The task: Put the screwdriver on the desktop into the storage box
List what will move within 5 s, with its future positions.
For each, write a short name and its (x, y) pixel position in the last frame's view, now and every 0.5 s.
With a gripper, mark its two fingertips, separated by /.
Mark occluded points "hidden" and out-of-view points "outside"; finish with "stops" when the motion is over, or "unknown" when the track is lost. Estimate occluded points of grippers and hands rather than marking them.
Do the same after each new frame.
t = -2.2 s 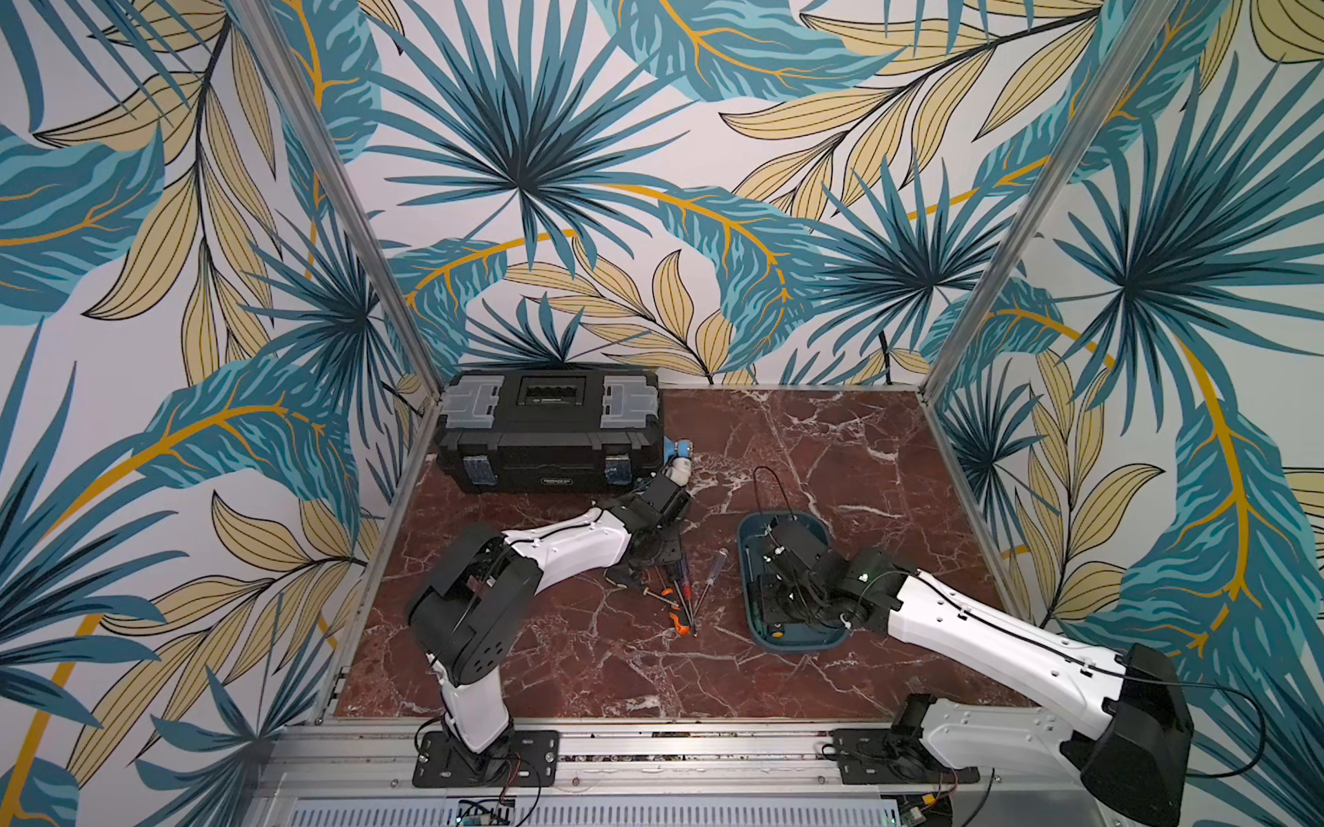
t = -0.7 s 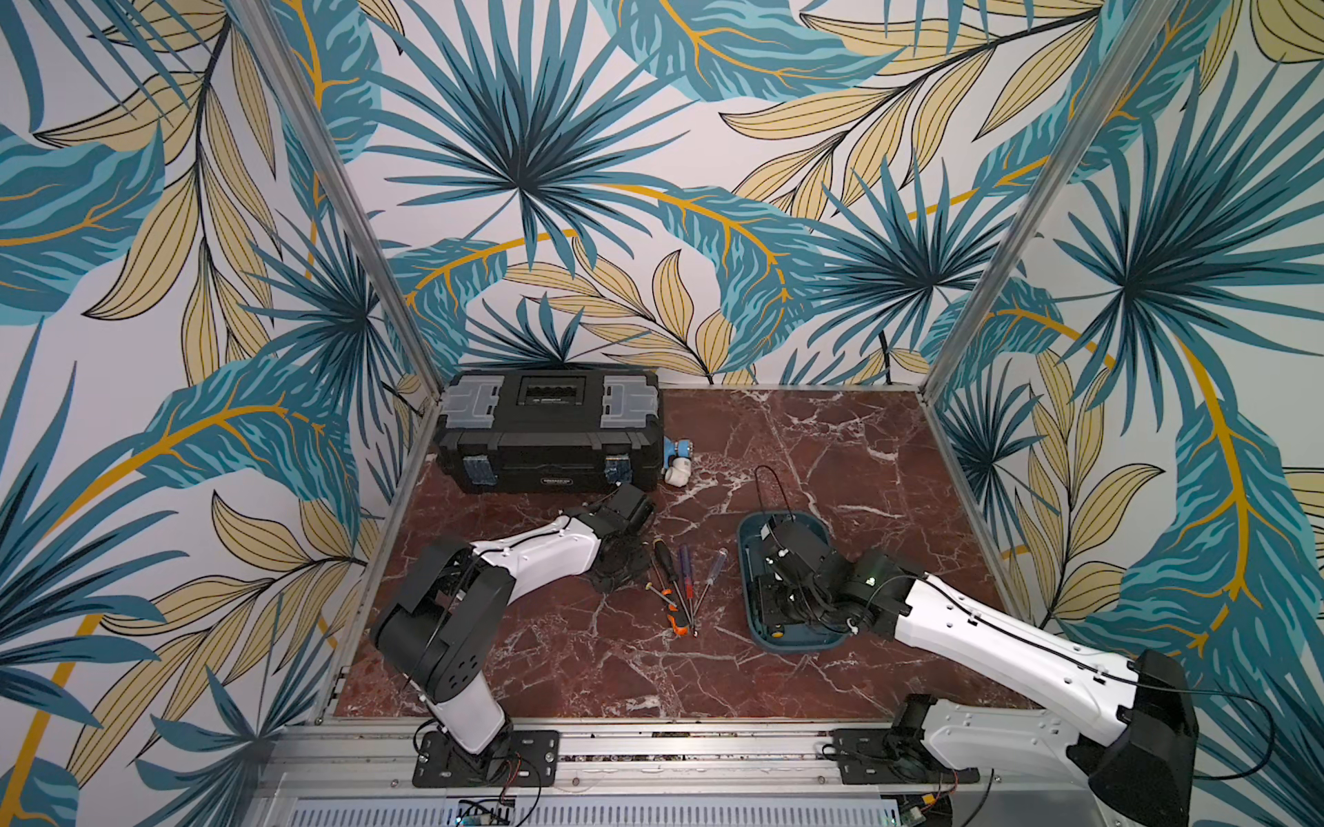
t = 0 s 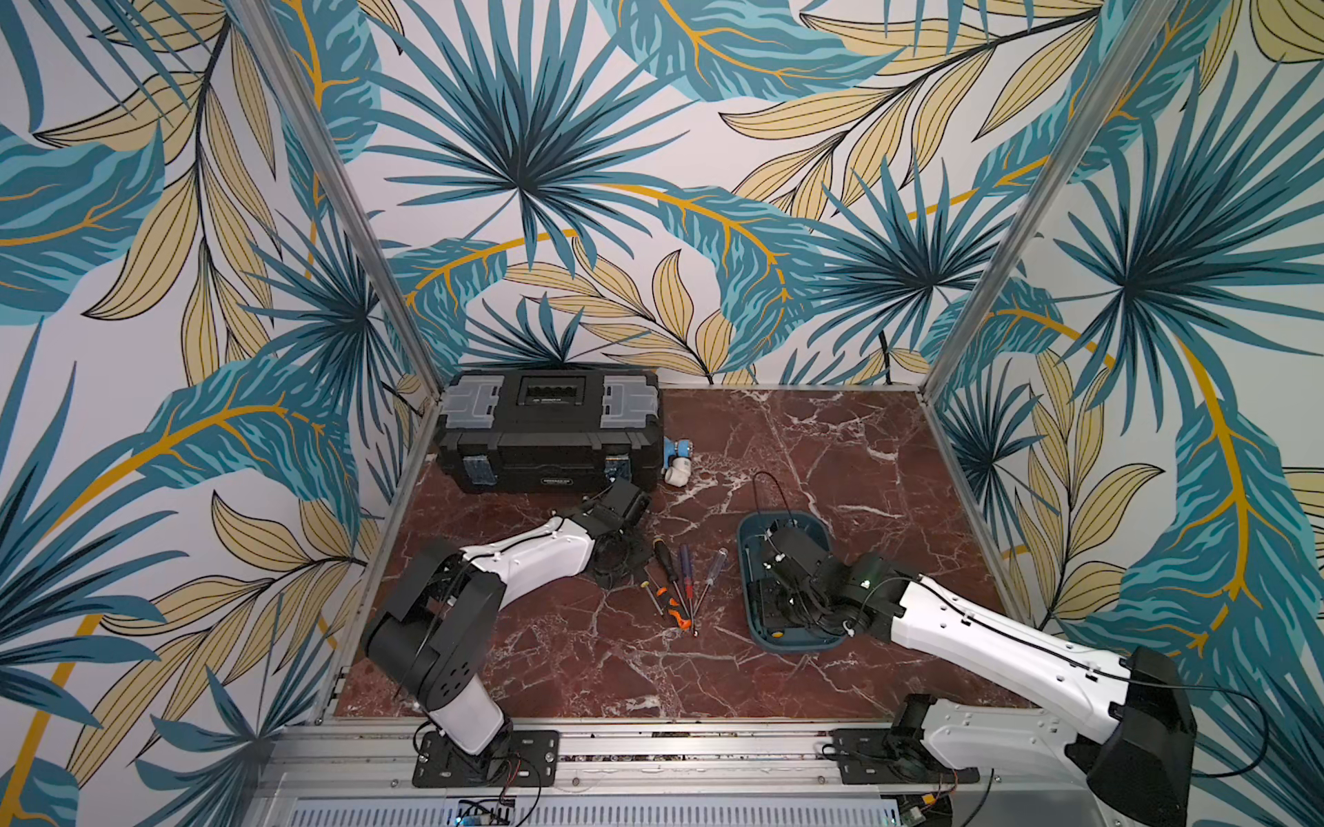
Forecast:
small black and yellow screwdriver: (652, 595) (660, 546) (685, 533) (685, 532) (686, 534) (692, 535) (702, 539) (700, 548) (697, 550) (696, 547) (718, 546)
left gripper: (625, 581)/(633, 575) (654, 533)/(654, 525) (683, 523)/(681, 515) (683, 522)/(681, 514) (684, 524)/(682, 516) (690, 525)/(688, 517) (703, 528)/(701, 519) (706, 535)/(704, 525) (705, 536)/(703, 523) stops
right gripper: (763, 616)/(761, 591) (718, 606)/(722, 585) (693, 593)/(695, 573) (692, 592)/(695, 572) (692, 594)/(694, 574) (696, 594)/(698, 576) (705, 594)/(708, 578) (704, 601)/(708, 588) (700, 599)/(703, 589) (701, 593)/(703, 585) (720, 589)/(722, 581)

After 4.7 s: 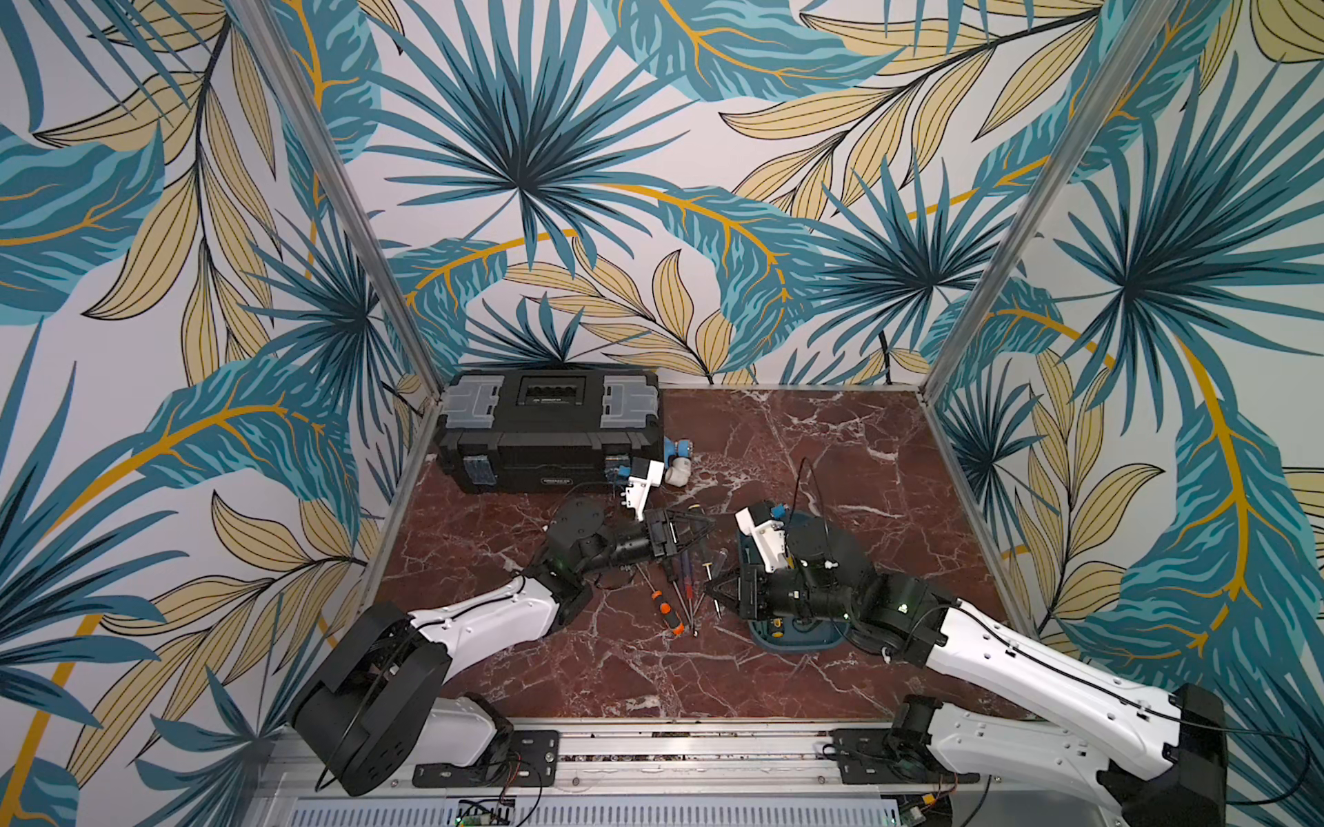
small black and yellow screwdriver: (697, 546) (732, 546) (749, 563) (766, 580) (773, 588) (771, 585) (770, 583) (770, 583) hidden hidden (770, 583)
orange and black screwdriver: (664, 602) (664, 602) (664, 602) (664, 602) (664, 602) (664, 602) (664, 602) (661, 605) (660, 576) (673, 550) (698, 543)
left gripper: (710, 531)/(701, 511) (701, 535)/(695, 517) (691, 549)/(686, 530) (681, 563)/(677, 543) (688, 570)/(684, 550) (671, 590)/(677, 573) (650, 614)/(670, 602) (653, 609)/(665, 603) (654, 577)/(663, 572) (669, 547)/(674, 540) (697, 533)/(694, 524)
right gripper: (703, 591)/(705, 583) (730, 587)/(732, 579) (749, 590)/(753, 583) (768, 593)/(774, 587) (782, 600)/(792, 592) (781, 601)/(795, 592) (780, 604)/(797, 593) (782, 605)/(797, 593) (742, 600)/(750, 584) (706, 586)/(710, 567) (701, 572)/(705, 551)

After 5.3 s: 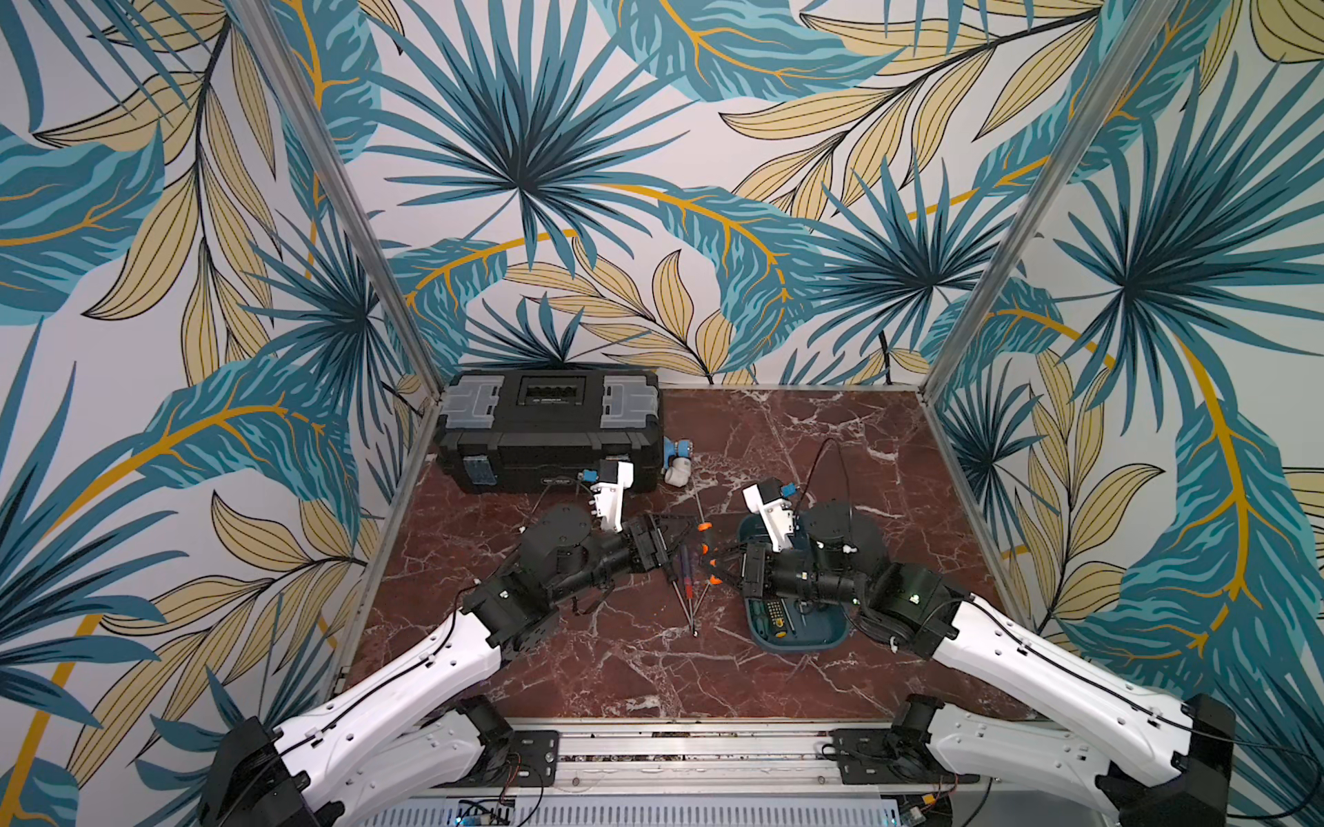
orange and black screwdriver: (705, 542) (710, 550) (708, 542) (703, 535) (709, 543) (712, 546) (735, 543) (790, 570) (806, 585) stops
left gripper: (703, 527)/(699, 519) (712, 544)/(710, 534) (713, 544)/(710, 533) (708, 533)/(703, 521) (715, 545)/(708, 525) (719, 550)/(711, 526) (707, 545)/(702, 523) (680, 562)/(676, 541) (670, 573)/(667, 552) (663, 577)/(669, 560) (650, 577)/(672, 569)
right gripper: (708, 571)/(710, 550) (707, 583)/(710, 565) (706, 584)/(710, 570) (712, 589)/(714, 579) (715, 580)/(717, 570) (716, 578)/(718, 568) (734, 574)/(736, 564) (785, 593)/(792, 586) (798, 603)/(812, 596) (790, 606)/(809, 598) (781, 608)/(800, 598)

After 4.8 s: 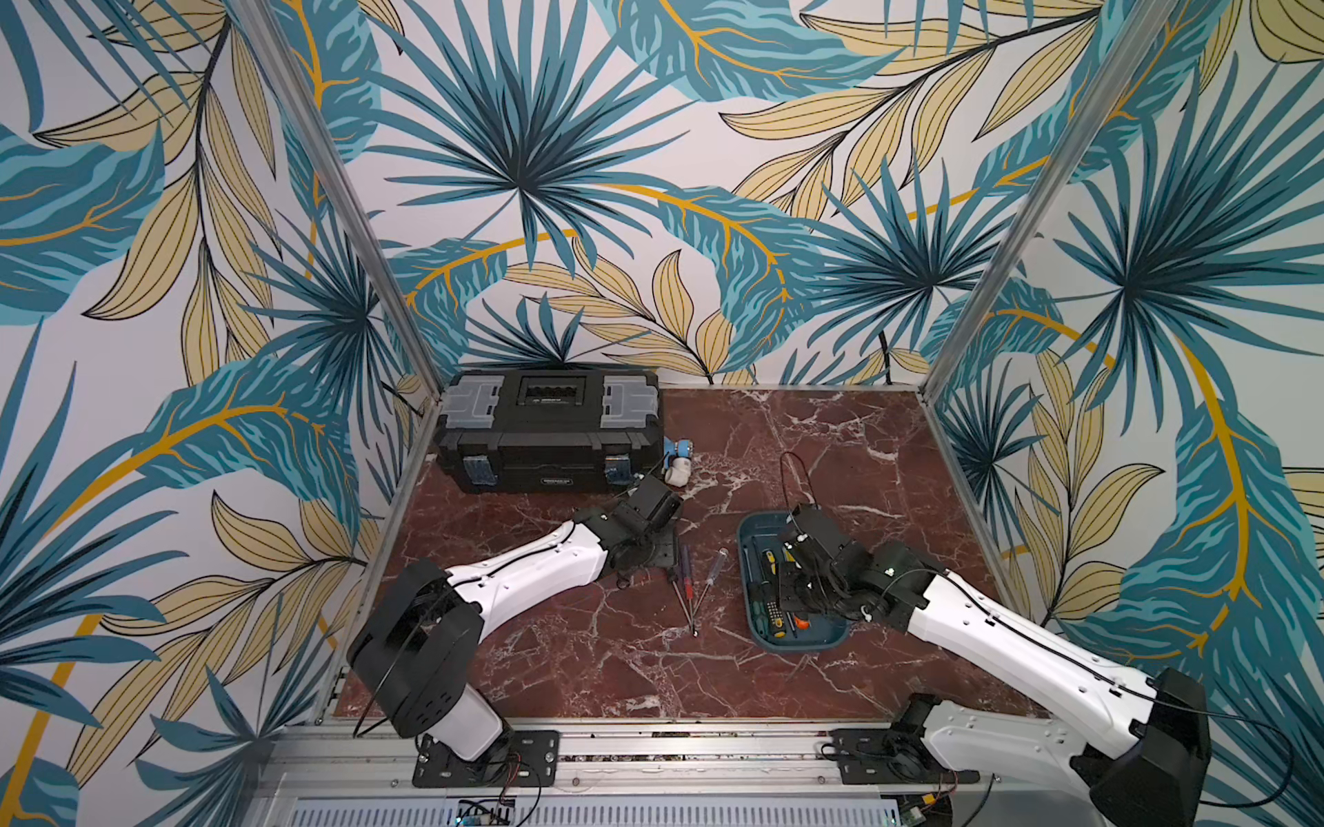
long black screwdriver with yellow cap: (679, 585) (679, 585) (677, 585) (660, 586) (656, 573) (681, 558) (694, 550) (694, 549) (701, 550) (712, 556) (708, 570)
left gripper: (650, 577)/(670, 569) (650, 577)/(676, 569) (651, 575)/(677, 570) (648, 572)/(664, 569) (650, 554)/(661, 551) (677, 531)/(679, 521) (688, 519)/(684, 507) (687, 518)/(683, 506) (694, 519)/(690, 507) (706, 526)/(702, 515) (707, 541)/(703, 529)
right gripper: (782, 608)/(801, 598) (779, 608)/(798, 598) (778, 608)/(797, 598) (776, 611)/(794, 599) (743, 601)/(751, 584) (711, 587)/(715, 569) (701, 583)/(705, 564) (697, 582)/(701, 564) (704, 580)/(707, 564) (716, 584)/(719, 570) (711, 598)/(715, 583)

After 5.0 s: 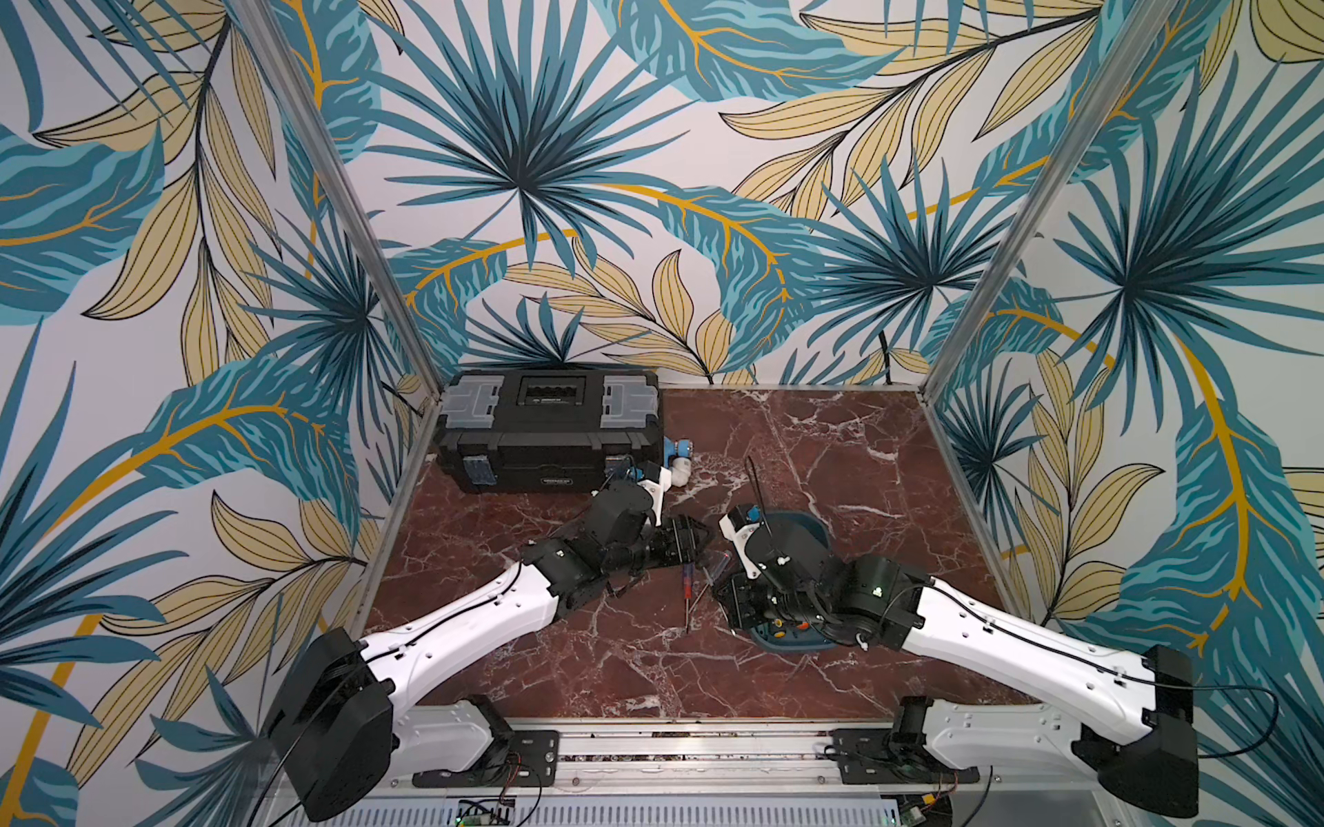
long black screwdriver with yellow cap: (710, 571) (700, 567) (703, 562) (737, 561) (779, 582) (790, 588) stops
blue and red screwdriver: (689, 585) (689, 585) (689, 585) (689, 585) (689, 585) (689, 585) (681, 585) (674, 582) (684, 564) (693, 547) (698, 541)
left gripper: (708, 542)/(703, 529) (703, 537)/(698, 523) (709, 530)/(701, 511) (707, 523)/(698, 504) (684, 559)/(699, 547) (675, 571)/(699, 563) (670, 574)/(693, 570) (670, 570)/(683, 567) (680, 543)/(686, 537) (689, 517)/(688, 508) (695, 511)/(691, 501)
right gripper: (712, 598)/(716, 583) (703, 599)/(707, 588) (697, 597)/(701, 589) (733, 591)/(740, 584) (777, 599)/(787, 593) (793, 600)/(809, 593) (804, 600)/(820, 589) (800, 598)/(812, 584) (758, 591)/(767, 576) (716, 584)/(721, 568) (702, 582)/(706, 566)

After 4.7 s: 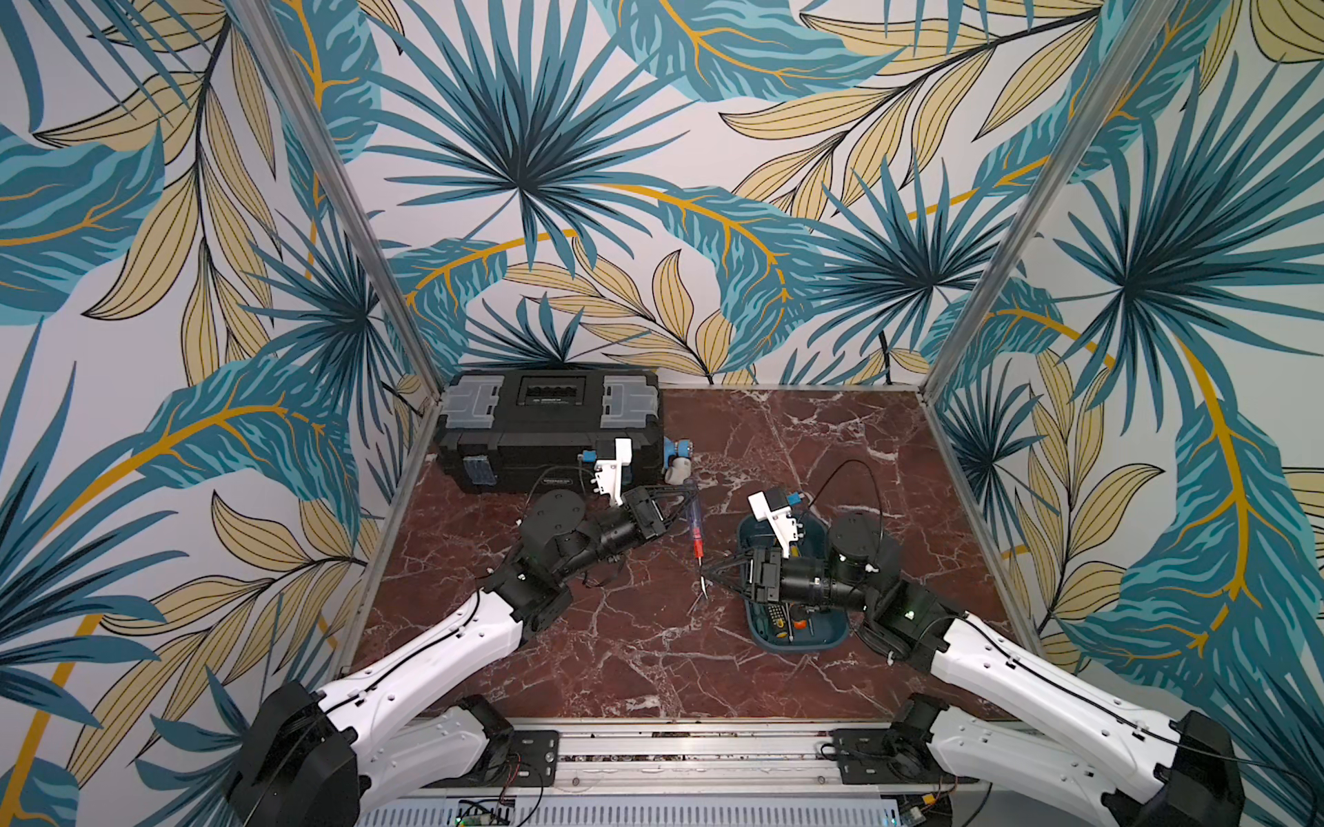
blue and red screwdriver: (697, 540) (699, 543) (701, 546) (703, 552) (703, 548) (714, 542) (718, 544) (730, 548) (771, 567) (787, 582) (788, 585)
left gripper: (693, 507)/(689, 496) (696, 515)/(692, 504) (699, 523)/(695, 513) (703, 531)/(701, 519) (703, 525)/(699, 513) (714, 531)/(705, 509) (718, 531)/(710, 509) (716, 533)/(708, 515) (680, 545)/(675, 524) (691, 580)/(695, 559) (697, 585)/(721, 573)
right gripper: (699, 581)/(703, 564) (704, 583)/(707, 566) (710, 585)/(712, 569) (705, 593)/(710, 581) (699, 585)/(703, 577) (712, 575)/(714, 566) (718, 575)/(720, 566) (730, 577)/(734, 569) (771, 593)/(778, 587) (782, 604)/(794, 598) (782, 606)/(801, 598)

